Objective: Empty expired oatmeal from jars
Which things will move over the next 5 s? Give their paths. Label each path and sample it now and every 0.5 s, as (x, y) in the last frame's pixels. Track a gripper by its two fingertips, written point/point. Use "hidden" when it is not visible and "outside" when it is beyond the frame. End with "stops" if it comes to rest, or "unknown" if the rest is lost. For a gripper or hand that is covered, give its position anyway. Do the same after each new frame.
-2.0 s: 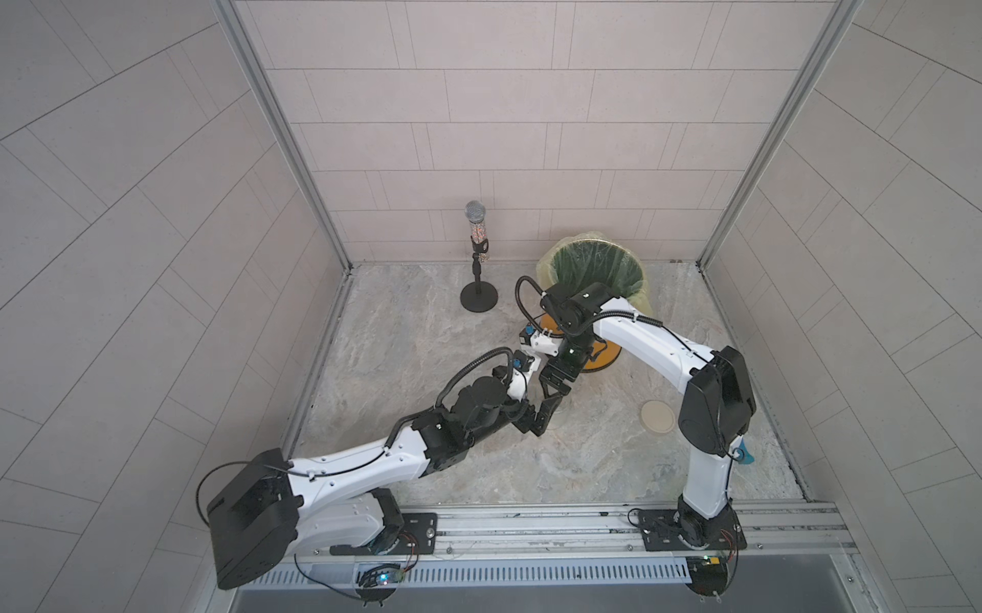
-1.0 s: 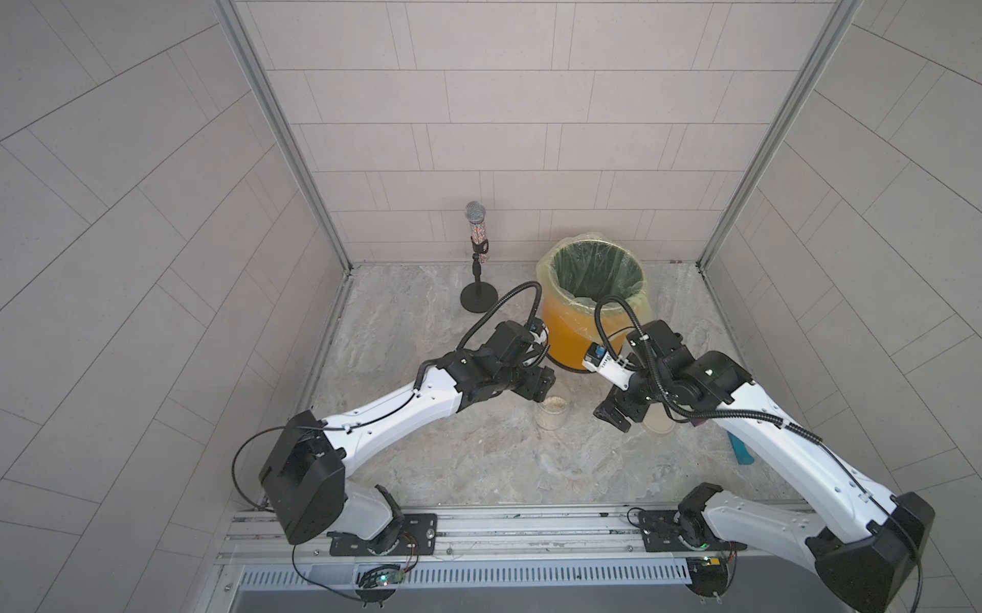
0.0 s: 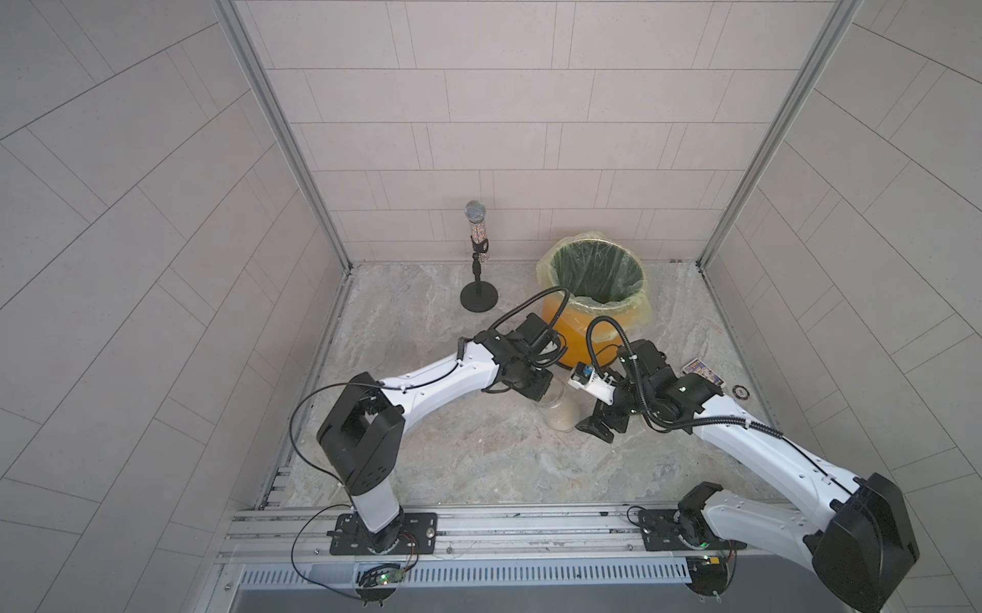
clear glass oatmeal jar: (560, 406) (560, 405) (558, 386) (557, 378) (558, 377) (559, 376) (564, 368) (585, 332) (610, 286) (622, 267) (628, 253)
left gripper: (549, 389)/(542, 377) (551, 391)/(543, 378) (553, 382)/(546, 367) (556, 375)/(546, 361) (557, 374)/(548, 360) (558, 370)/(549, 357) (569, 355)/(555, 343) (568, 321)/(553, 313) (551, 308)/(535, 302) (538, 317)/(523, 312) (534, 323)/(518, 319)
right gripper: (575, 426)/(585, 400) (570, 425)/(580, 397) (564, 414)/(573, 385) (564, 404)/(573, 377) (566, 403)/(575, 375) (567, 402)/(576, 375) (576, 397)/(584, 368) (595, 363)/(602, 330) (618, 314)/(624, 280) (628, 289)/(638, 252) (621, 266)/(664, 218)

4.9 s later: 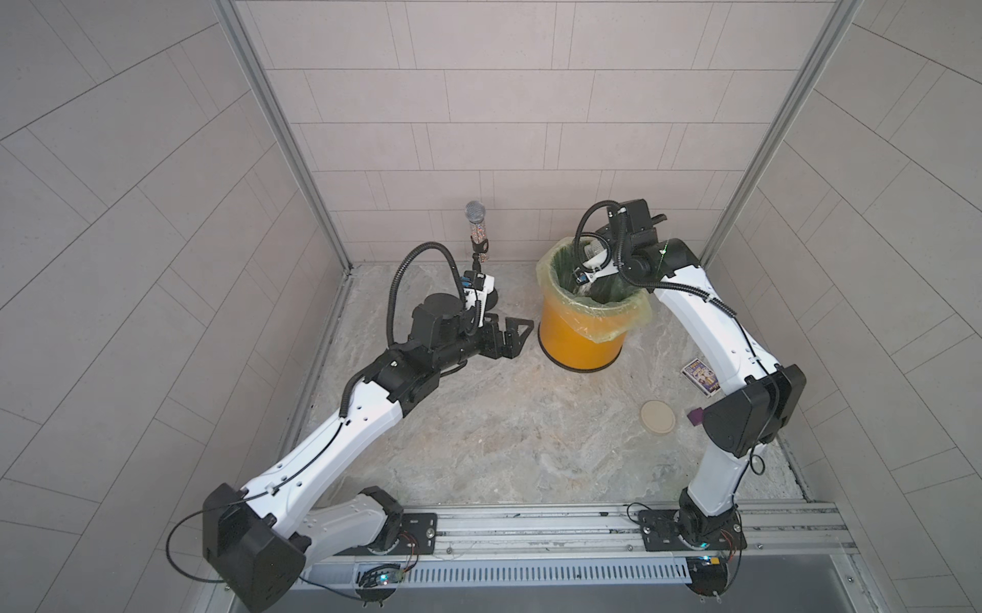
clear glass oatmeal jar: (628, 253) hidden hidden (638, 228) (632, 226) (638, 230) (636, 238) (637, 234) (637, 221) (630, 230) (626, 236)
right gripper: (621, 267)/(664, 218) (620, 261)/(660, 224) (624, 261)/(666, 224) (621, 250)/(660, 219) (615, 246)/(652, 216) (619, 250)/(655, 222) (620, 256)/(645, 228) (630, 253)/(634, 222) (638, 239)/(626, 205) (633, 245)/(614, 209) (637, 249)/(632, 209)

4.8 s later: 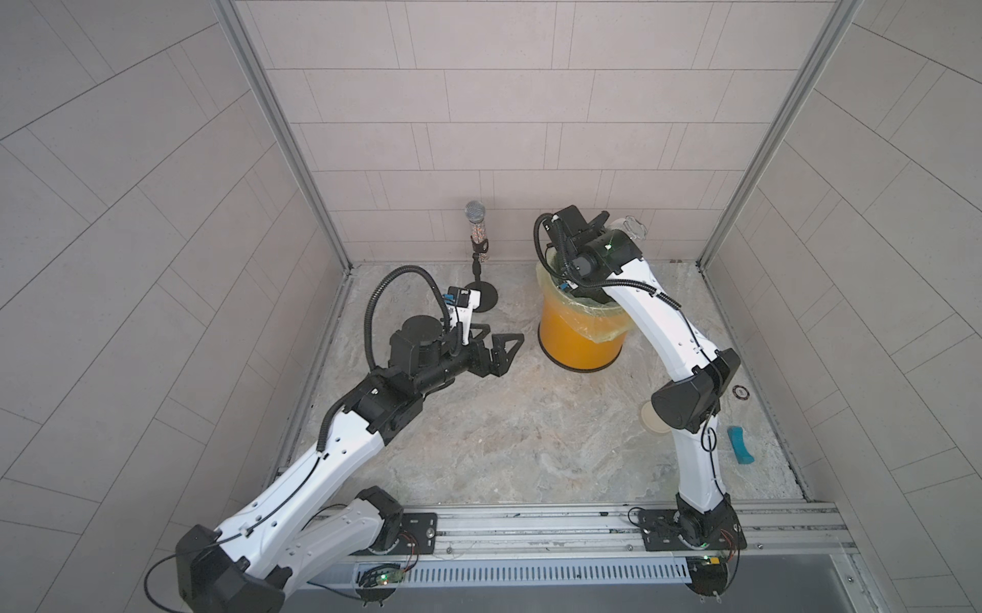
clear glass oatmeal jar: (626, 236) hidden (621, 310) (606, 324) (582, 348) (558, 369) (543, 373) (540, 375) (532, 372) stops
left gripper: (525, 336)/(506, 334) (523, 335)/(506, 332) (525, 328)/(509, 325) (535, 333)/(519, 326) (546, 348)/(531, 335) (554, 361)/(541, 343) (545, 368)/(536, 351) (540, 375)/(533, 357) (531, 377)/(531, 357) (525, 379)/(531, 359) (519, 375)/(532, 356)
right gripper: (629, 248)/(606, 211) (650, 249)/(672, 206) (638, 303)/(665, 262) (606, 356)/(621, 320) (580, 376)/(596, 345) (558, 394)/(572, 366) (548, 400)/(560, 371) (546, 403)/(557, 374) (542, 402)/(552, 372) (543, 407)/(552, 377) (552, 409)/(562, 382)

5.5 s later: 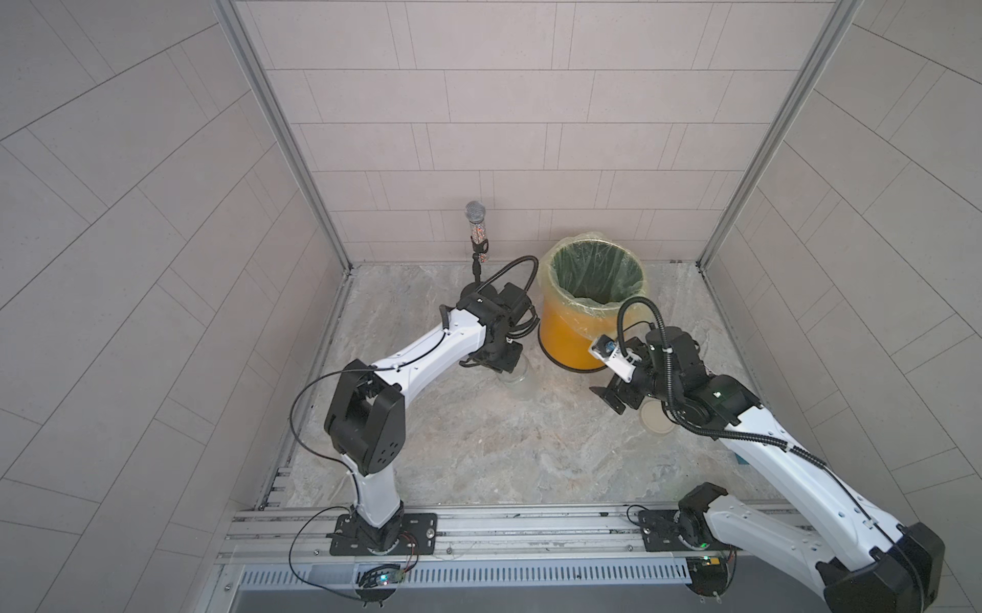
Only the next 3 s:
left gripper: (502, 372)/(520, 359) (498, 372)/(519, 360) (497, 371)/(519, 360) (493, 356)/(514, 354) (439, 365)/(457, 363) (395, 380)/(405, 369) (371, 375)/(377, 359)
right gripper: (589, 388)/(601, 372) (615, 379)/(626, 375) (631, 364)/(639, 371) (633, 354)/(639, 362) (634, 343)/(638, 352) stops

